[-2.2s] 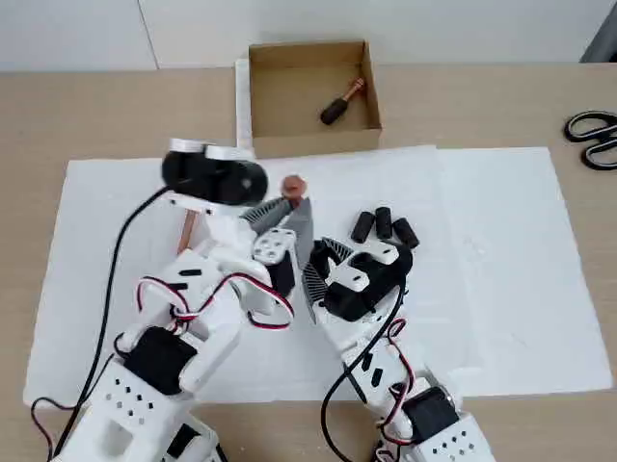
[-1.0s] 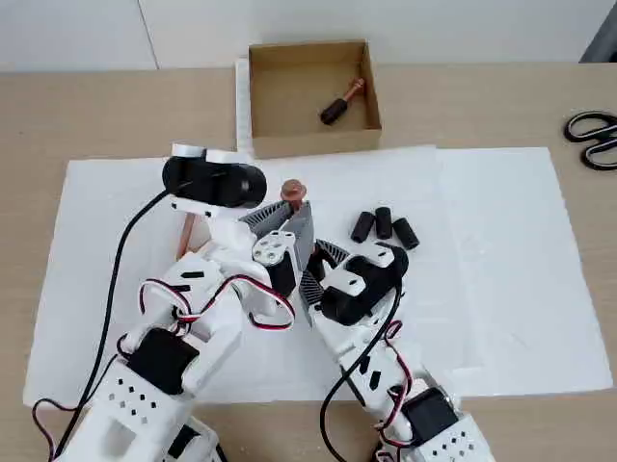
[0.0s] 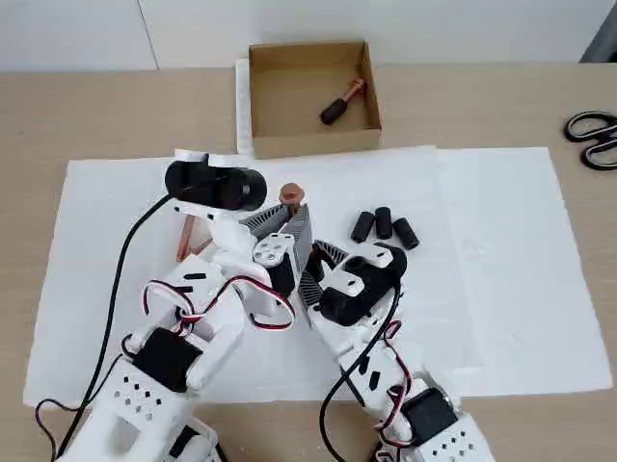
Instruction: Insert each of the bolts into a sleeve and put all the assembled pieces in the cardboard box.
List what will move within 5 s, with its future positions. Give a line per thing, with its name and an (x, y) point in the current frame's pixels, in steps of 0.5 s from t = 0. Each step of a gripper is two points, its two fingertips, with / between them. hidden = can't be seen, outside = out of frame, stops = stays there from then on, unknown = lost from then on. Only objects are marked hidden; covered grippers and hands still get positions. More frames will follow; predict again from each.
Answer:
copper bolt: (293, 207) (295, 216) (297, 225) (300, 233) (305, 241) (309, 251) (363, 247) hidden hidden hidden hidden
left gripper: (285, 205)/(306, 205) (287, 215)/(307, 215) (289, 224)/(309, 224) (291, 233)/(311, 234) (288, 239)/(317, 243) (246, 226)/(301, 227) (119, 249)/(167, 246) (85, 262)/(128, 260) (86, 266)/(128, 264) stops
right gripper: (299, 262)/(316, 242) (298, 262)/(315, 242) (297, 263)/(315, 242) (297, 263)/(314, 243) (298, 262)/(317, 243) (298, 259)/(318, 241) (350, 253)/(371, 242) (373, 160)/(392, 151) (362, 107)/(382, 101) (342, 103)/(363, 98) (344, 93)/(371, 88)

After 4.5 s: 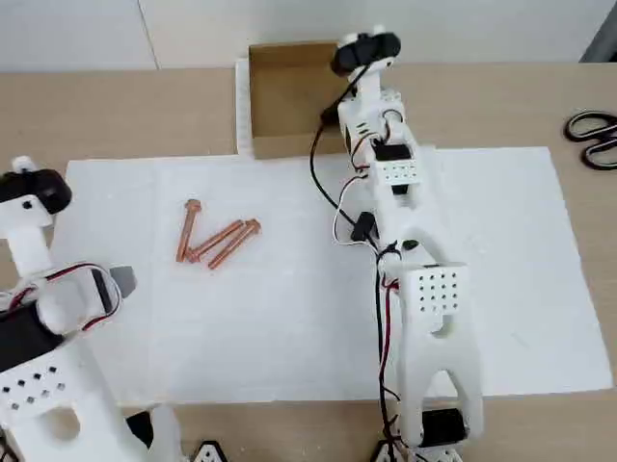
left gripper: (87, 268)/(131, 267) (87, 268)/(131, 267) (87, 268)/(131, 267) (87, 268)/(131, 267) (87, 268)/(131, 267) (87, 268)/(131, 267) (91, 269)/(135, 269) (92, 271)/(136, 271) (93, 271)/(137, 271) (93, 271)/(137, 271) (111, 256)/(157, 257)
right gripper: (342, 103)/(363, 98) (344, 93)/(371, 88) (348, 85)/(381, 81) (364, 120)/(400, 117) (381, 171)/(419, 167) (397, 254)/(441, 243) (389, 219)/(429, 216) (389, 224)/(430, 219) (389, 230)/(428, 225) (396, 233)/(425, 226) (401, 229)/(426, 222)

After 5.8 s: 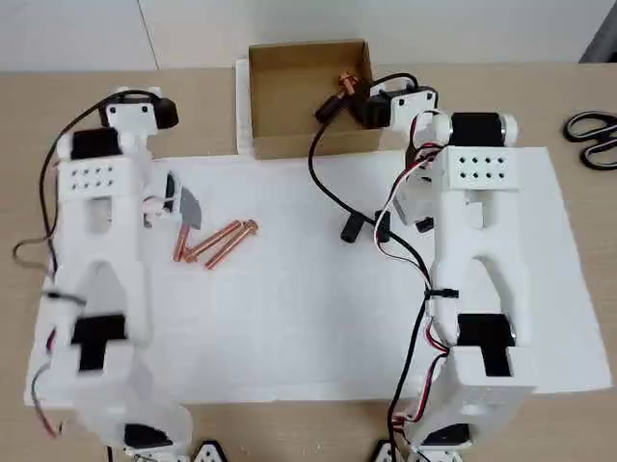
copper bolt: (185, 230) (183, 229) (181, 228) (175, 214) (163, 178) (180, 216) (219, 190) (283, 169) (322, 171) (338, 178) (337, 191)
black sleeve: (421, 218) (421, 218) (421, 218) (423, 215) (429, 213) (428, 245) (395, 251) (373, 257) (362, 258) (357, 258) (350, 263)
left gripper: (148, 225)/(198, 228) (162, 220)/(196, 222) (170, 215)/(194, 218) (170, 201)/(185, 202) (156, 164)/(173, 164) (173, 200)/(191, 201) (212, 182)/(231, 184) (274, 165)/(296, 167) (313, 162)/(337, 162) (329, 165)/(353, 165) (328, 180)/(352, 181)
right gripper: (408, 220)/(431, 213) (408, 220)/(431, 213) (408, 220)/(431, 213) (409, 218)/(432, 211) (415, 219)/(439, 210) (412, 254)/(438, 243) (381, 256)/(405, 245) (359, 259)/(384, 248) (347, 261)/(373, 250) (342, 262)/(368, 250) (335, 269)/(360, 255)

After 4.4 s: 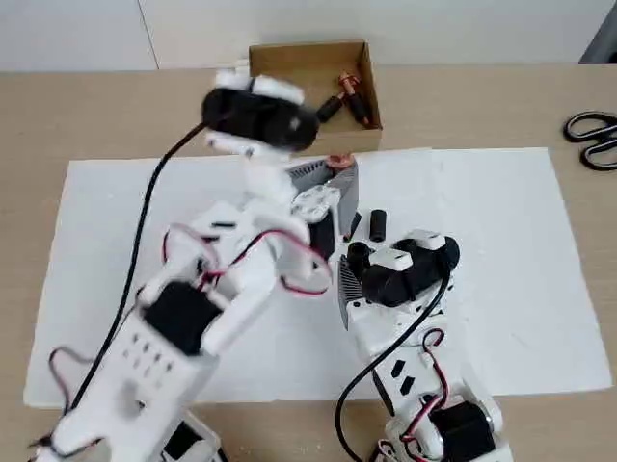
copper bolt: (338, 175) (336, 188) (337, 204) (338, 209) (338, 228) (342, 244) (345, 251) (356, 241) (382, 179) hidden hidden
black sleeve: (359, 257) (350, 263) (349, 264) (349, 264) (347, 264) (347, 263) (348, 263) (357, 250) (382, 191) hidden hidden
left gripper: (330, 162)/(354, 162) (328, 176)/(352, 177) (329, 194)/(352, 196) (329, 199)/(352, 202) (329, 219)/(352, 222) (331, 237)/(357, 245) (299, 223)/(343, 230) (224, 190)/(291, 189) (170, 216)/(235, 201) (170, 218)/(235, 203) (173, 225)/(236, 210)
right gripper: (343, 260)/(370, 249) (335, 269)/(361, 255) (335, 269)/(360, 256) (334, 270)/(359, 256) (333, 270)/(358, 256) (334, 270)/(359, 256) (334, 267)/(360, 254) (341, 247)/(369, 239) (359, 161)/(386, 155) (329, 63)/(353, 59) (312, 80)/(338, 74)

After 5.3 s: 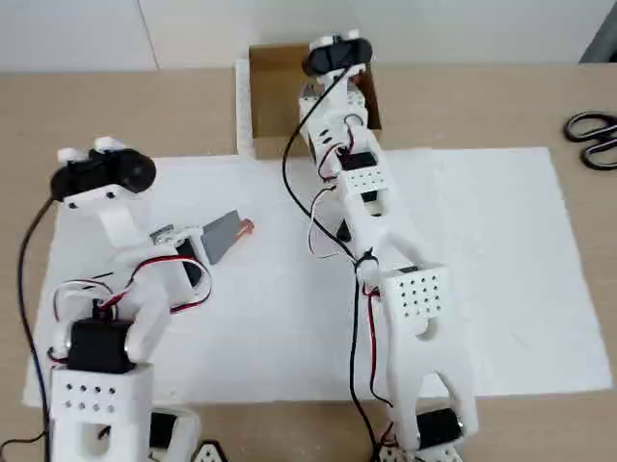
black sleeve: hidden hidden (378, 225) (378, 225) (378, 225) (378, 225) (378, 225) hidden (386, 223) (396, 220) (396, 225)
left gripper: (173, 225)/(236, 211) (158, 233)/(230, 229) (160, 247)/(232, 246) (180, 268)/(243, 264) (186, 276)/(247, 276) stops
right gripper: (308, 90)/(339, 82) (335, 83)/(369, 78) (358, 105)/(395, 102) (366, 166)/(404, 164) (361, 201)/(399, 199) (358, 211)/(397, 208) (356, 221)/(395, 218) (359, 224)/(393, 221) (373, 223)/(398, 222) (383, 223)/(407, 219) (384, 228)/(408, 224)

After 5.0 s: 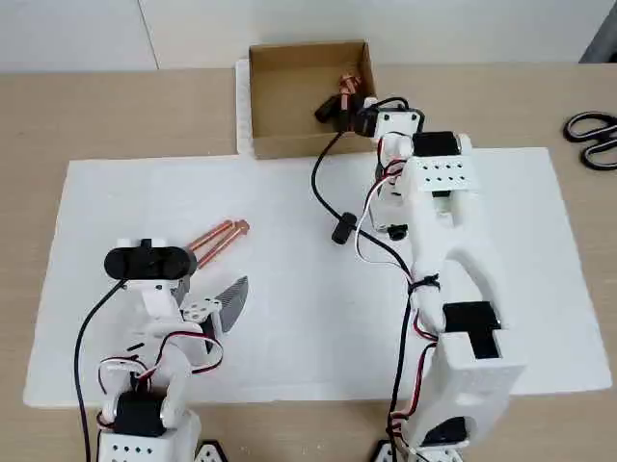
black sleeve: (396, 225) (393, 246) (393, 259) (393, 264) (395, 266) (401, 264) (413, 256) (425, 247) (427, 250) (426, 255) (425, 260)
left gripper: (186, 276)/(247, 276) (186, 276)/(247, 276) (186, 276)/(247, 276) (186, 276)/(247, 276) (186, 276)/(247, 276) (186, 275)/(247, 275) (187, 269)/(247, 268) (187, 262)/(248, 261) (190, 248)/(247, 251) (193, 232)/(246, 240) (196, 218)/(246, 231)
right gripper: (384, 228)/(408, 224) (380, 243)/(404, 239) (380, 253)/(404, 249) (381, 258)/(405, 254) (383, 260)/(407, 256) (388, 259)/(412, 256) (399, 253)/(424, 250) (410, 248)/(436, 245) (412, 250)/(438, 247) (411, 255)/(437, 252) (411, 259)/(437, 256)

